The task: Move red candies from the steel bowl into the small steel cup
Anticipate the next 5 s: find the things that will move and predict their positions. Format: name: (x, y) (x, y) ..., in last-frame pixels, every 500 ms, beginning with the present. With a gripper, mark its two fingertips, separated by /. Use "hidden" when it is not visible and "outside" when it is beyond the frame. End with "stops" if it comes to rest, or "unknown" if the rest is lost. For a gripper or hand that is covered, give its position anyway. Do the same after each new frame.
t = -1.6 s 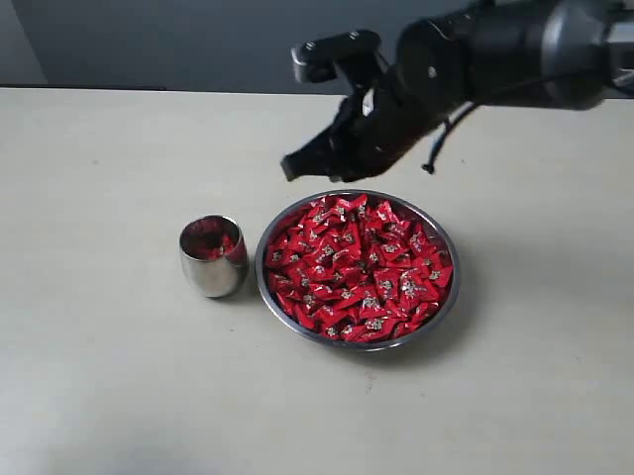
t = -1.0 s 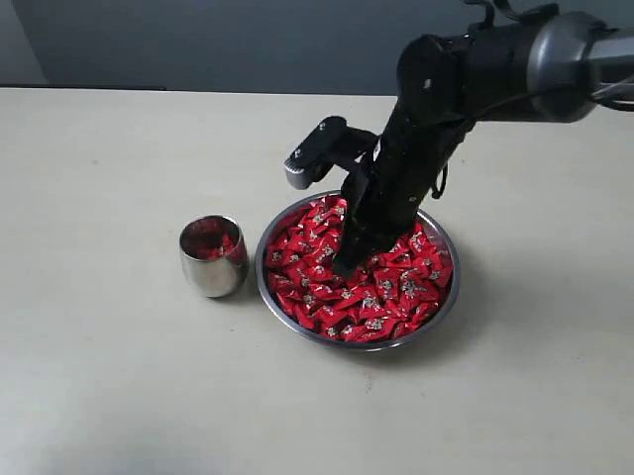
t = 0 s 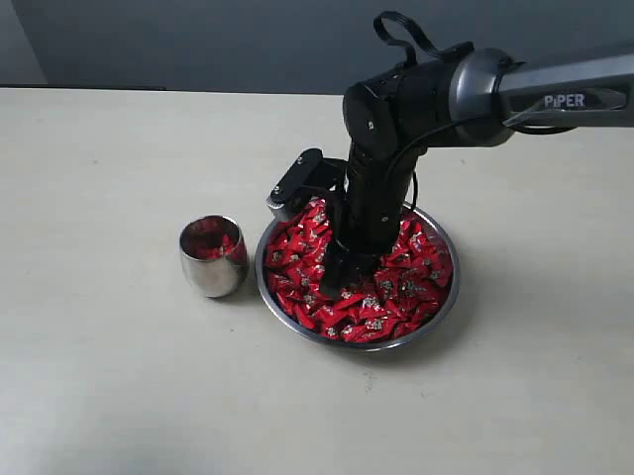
red wrapped candy: hidden hidden hidden (332, 236) (223, 183) (191, 172) (199, 193) (212, 228) (204, 235) (203, 237) (205, 243)
robot's right gripper: (344, 290)/(357, 268) (349, 289)/(353, 282) (351, 281)/(351, 281) (360, 204)/(360, 204) (209, 159)/(209, 159) (187, 190)/(188, 190) (204, 205)/(204, 205) (199, 229)/(199, 229) (204, 236)/(204, 236) (191, 245)/(215, 227) (203, 239)/(226, 220)

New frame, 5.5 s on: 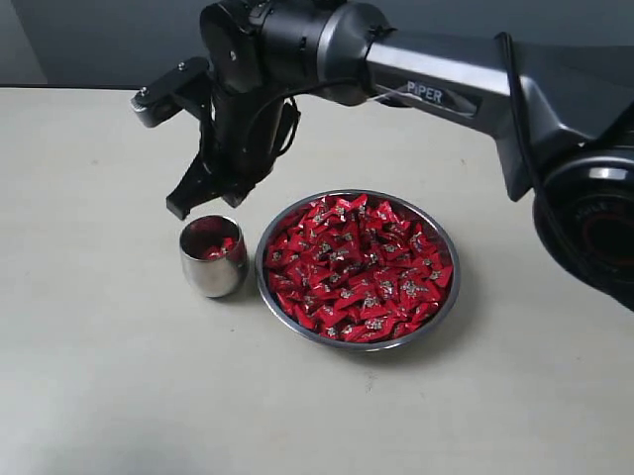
robot's right gripper: (225, 206)/(228, 204) (328, 137)/(329, 137) (367, 220)/(367, 220) (347, 250)/(354, 240) (336, 238)/(343, 220) (341, 249)/(360, 242) (332, 254)/(351, 248) (325, 238)/(344, 231) (323, 266)/(337, 254) (327, 260)/(340, 246) (323, 263)/(336, 249)

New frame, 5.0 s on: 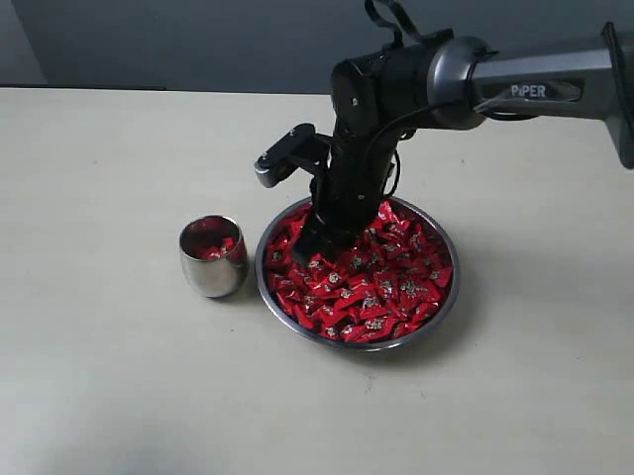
red wrapped candy: (332, 261) (332, 267) (343, 234) (330, 192) (241, 151) (219, 219) (209, 239) (213, 245) stops
robot's right gripper: (323, 263)/(336, 249) (325, 271)/(334, 261) (339, 239)/(339, 239) (371, 187)/(371, 187) (222, 157)/(222, 157) (205, 215)/(205, 215) (203, 236)/(203, 236) (191, 246)/(215, 226) (246, 155)/(247, 155) (306, 140)/(306, 140) (374, 193)/(374, 193)

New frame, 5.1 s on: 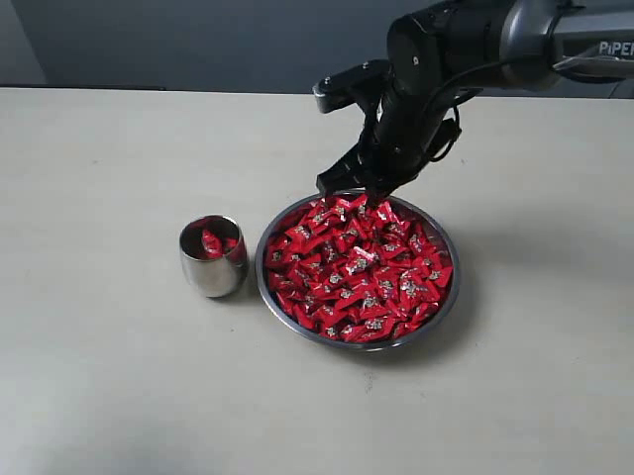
red wrapped candy: (346, 238) (346, 238) (346, 238) (346, 238) (346, 238) (346, 238) (346, 242) (347, 244) (349, 241) (330, 222) (280, 180)
robot's right gripper: (370, 200)/(371, 200) (358, 223)/(359, 223) (341, 228)/(358, 220) (343, 227)/(353, 222) (344, 229)/(356, 224) (337, 229)/(359, 217) (334, 230)/(357, 219) (336, 242)/(359, 231) (345, 233)/(346, 233) (348, 209)/(348, 209) (322, 148)/(322, 148)

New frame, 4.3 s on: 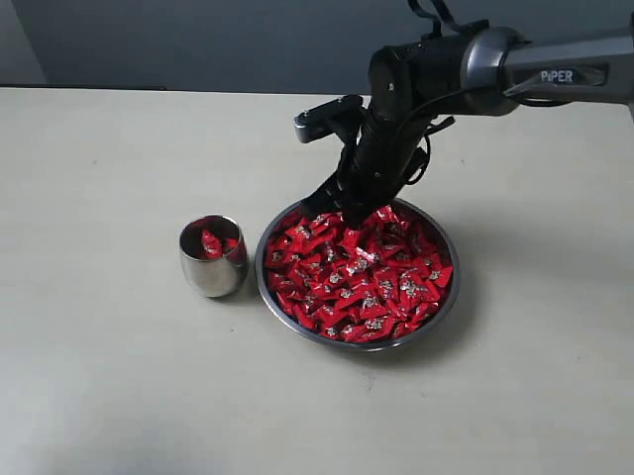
red wrapped candy: (351, 238) (300, 196) (250, 154) (232, 184) (214, 214) (199, 239) (195, 242) (197, 248) stops
robot's right gripper: (347, 227)/(348, 227) (347, 174)/(347, 174) (244, 136)/(244, 136) (198, 212)/(198, 212) (191, 229)/(192, 229) (189, 226)/(191, 224) (166, 217)/(194, 201) (205, 159)/(212, 154) (317, 126)/(317, 126) (386, 192)/(386, 192) (357, 217)/(357, 217)

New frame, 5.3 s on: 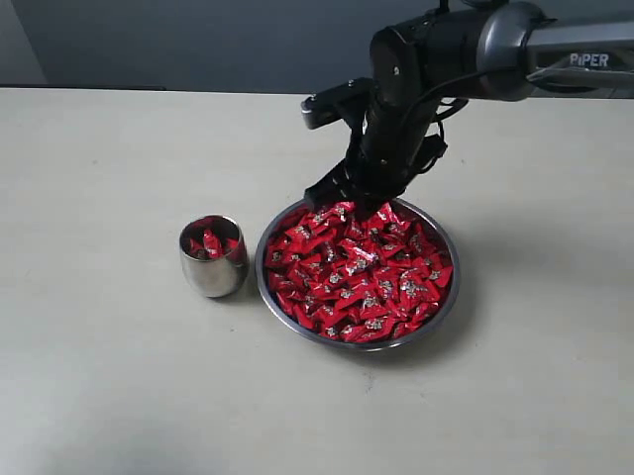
red wrapped candy: (372, 230) (372, 232) (371, 237) (371, 238) (371, 240) (371, 233) (348, 193) (272, 189) (210, 219) (225, 226) (224, 237)
robot's right gripper: (361, 217)/(361, 217) (349, 233)/(376, 222) (342, 235)/(369, 226) (360, 240)/(383, 230) (371, 235)/(372, 234) (369, 227)/(369, 227) (364, 195)/(364, 195) (234, 149)/(234, 149) (199, 208)/(199, 207) (212, 213)/(212, 213) (204, 222)/(204, 221)

